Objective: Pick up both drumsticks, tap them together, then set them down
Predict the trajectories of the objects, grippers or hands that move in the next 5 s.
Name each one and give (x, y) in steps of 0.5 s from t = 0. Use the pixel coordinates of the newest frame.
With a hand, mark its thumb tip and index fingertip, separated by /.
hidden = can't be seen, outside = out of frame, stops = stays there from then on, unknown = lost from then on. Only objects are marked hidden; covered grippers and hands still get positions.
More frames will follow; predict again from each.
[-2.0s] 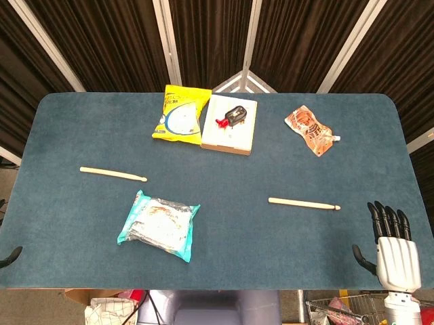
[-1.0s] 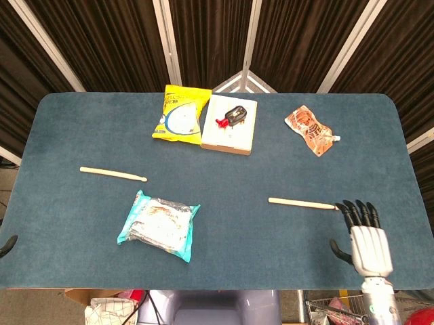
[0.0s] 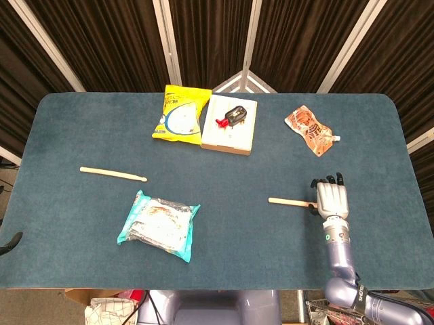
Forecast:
wooden drumstick: (304, 204) (304, 204) (304, 204) (304, 203) (302, 202) (297, 198) (289, 187) (284, 172) (290, 163) (299, 159) (308, 159)
left robot hand: (21, 234)/(3, 187) (26, 232)/(10, 186) (27, 232)/(12, 185) (28, 232)/(14, 185) (30, 232)/(16, 185) (28, 231)/(13, 184) (22, 217)/(9, 170) (23, 191)/(15, 146) (46, 177)/(44, 140) (78, 176)/(82, 149) (98, 181)/(102, 159)
right robot hand: (310, 205)/(312, 186) (312, 209)/(313, 197) (310, 209)/(311, 199) (309, 208)/(309, 198) (308, 207)/(308, 198) (302, 204)/(303, 195) (293, 195)/(296, 186) (288, 181)/(292, 171) (292, 172)/(297, 162) (300, 168)/(306, 158) (309, 167)/(315, 157)

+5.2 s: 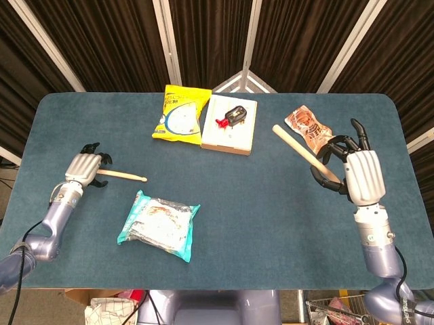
wooden drumstick: (113, 174) (112, 176) (111, 181) (111, 183) (111, 184) (110, 184) (111, 181) (114, 174) (123, 168) (138, 167) (154, 165)
wooden drumstick: (312, 159) (315, 159) (315, 160) (316, 161) (318, 161) (319, 161) (321, 161) (316, 157) (286, 144) (252, 129) (234, 126)
left robot hand: (106, 183)/(111, 162) (106, 185)/(108, 171) (101, 187)/(102, 176) (100, 188)/(102, 179) (100, 188)/(102, 180) (100, 188)/(101, 180) (100, 185)/(101, 177) (105, 178)/(104, 170) (116, 172)/(112, 165) (131, 172)/(127, 164) (147, 172)/(142, 164)
right robot hand: (312, 167)/(319, 157) (315, 167)/(321, 158) (315, 169)/(321, 159) (316, 169)/(322, 159) (318, 169)/(323, 159) (319, 169)/(325, 160) (321, 168)/(326, 159) (316, 164)/(321, 155) (288, 152)/(293, 142) (256, 137)/(260, 127) (239, 133)/(241, 123)

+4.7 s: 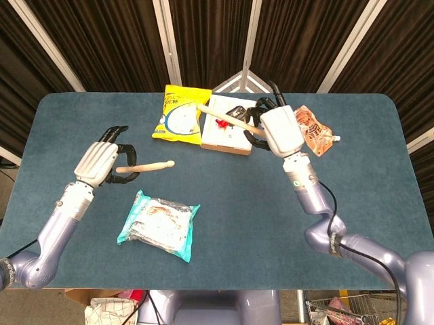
wooden drumstick: (145, 167) (160, 164) (173, 159) (184, 156) (190, 153) (188, 152) (189, 152) (190, 152) (165, 159) (122, 157) (107, 162)
wooden drumstick: (240, 124) (229, 127) (225, 133) (215, 141) (210, 143) (212, 141) (213, 141) (213, 143) (230, 140) (243, 153) (246, 173)
left robot hand: (138, 173)/(133, 165) (153, 171)/(148, 163) (166, 168)/(160, 160) (179, 165)/(171, 157) (183, 163)/(175, 156) (181, 162)/(174, 155) (182, 161)/(174, 154) (182, 161)/(174, 155) (156, 168)/(150, 161) (110, 164)/(105, 156) (95, 167)/(94, 159)
right robot hand: (245, 131)/(248, 121) (235, 134)/(236, 123) (232, 139)/(232, 129) (223, 146)/(222, 136) (218, 149)/(217, 138) (219, 147)/(219, 137) (221, 147)/(221, 137) (221, 148)/(221, 138) (237, 147)/(237, 137) (251, 159)/(250, 149) (251, 178)/(248, 168)

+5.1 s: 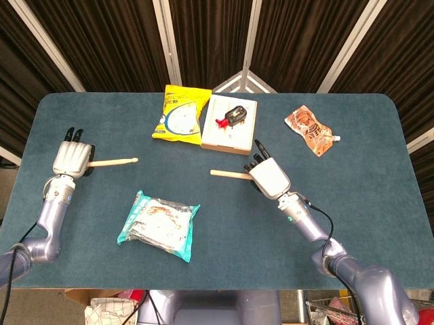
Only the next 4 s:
wooden drumstick: (104, 163) (114, 168) (117, 165) stops
wooden drumstick: (247, 177) (243, 183) (243, 183) (244, 177) (254, 173) (262, 177) (271, 173) stops
left robot hand: (92, 168)/(92, 160) (104, 172)/(105, 164) (108, 170)/(110, 160) (108, 164)/(111, 142) (67, 163)/(68, 133) (41, 176)/(38, 142) (34, 183)/(31, 148) (45, 198)/(44, 158) (36, 235)/(28, 188)
right robot hand: (252, 181)/(248, 171) (247, 188)/(242, 178) (248, 188)/(243, 177) (249, 182)/(244, 171) (260, 179)/(254, 167) (267, 182)/(262, 169) (278, 177)/(273, 165) (287, 172)/(281, 150) (310, 202)/(313, 167)

